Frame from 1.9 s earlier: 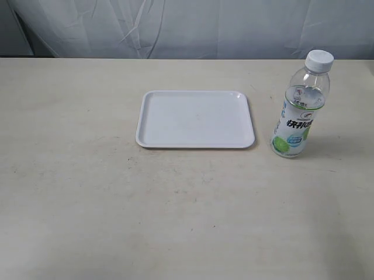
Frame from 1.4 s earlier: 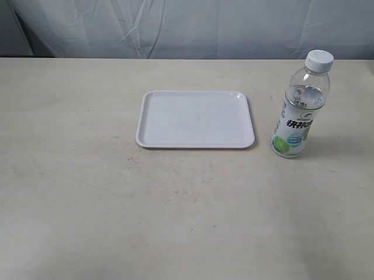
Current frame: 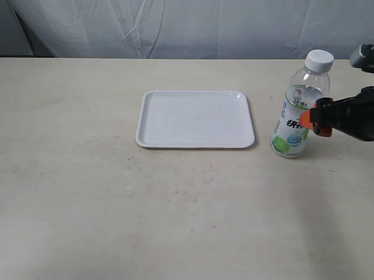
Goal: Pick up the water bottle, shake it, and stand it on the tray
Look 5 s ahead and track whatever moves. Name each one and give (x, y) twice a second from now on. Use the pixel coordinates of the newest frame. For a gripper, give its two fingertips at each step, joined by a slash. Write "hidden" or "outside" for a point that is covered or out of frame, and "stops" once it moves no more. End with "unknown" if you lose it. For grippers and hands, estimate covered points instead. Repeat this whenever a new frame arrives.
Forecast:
clear water bottle with white cap: (301, 107) (301, 107) (301, 107) (300, 106) (298, 91) (295, 75) (289, 71) (250, 70) (222, 57) (215, 42) (213, 50)
robot's right gripper: (301, 121)/(341, 122) (289, 114)/(341, 107) (282, 123)/(331, 116) (271, 113)/(318, 108) (277, 113)/(307, 110) (274, 88)/(306, 84) (268, 66)/(302, 57) (219, 13)/(256, 0) (191, 12)/outside (196, 2)/outside (190, 79)/(225, 60)

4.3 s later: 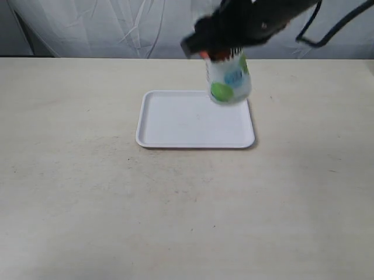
clear water bottle with white cap: (220, 38) (208, 47) (235, 52) (272, 56) (281, 57) (272, 52) (219, 71) (199, 67) (197, 72) (194, 81) (198, 81)
robot's right gripper: (205, 54)/(240, 34) (198, 89)/(232, 70) (203, 103)/(238, 85) (189, 103)/(224, 88) (234, 56)/(276, 50) (200, 61)/(242, 50) (202, 56)/(243, 43) (174, 59)/(206, 48) (183, 87)/(209, 76) (178, 93)/(203, 83) (183, 94)/(209, 84)

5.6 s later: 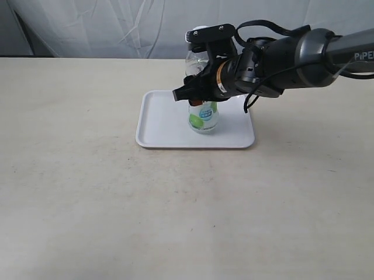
robot's right gripper: (188, 91)/(216, 82) (187, 92)/(215, 82) (181, 97)/(219, 83) (175, 106)/(213, 90) (194, 116)/(233, 99) (225, 120)/(245, 111) outside outside outside outside outside

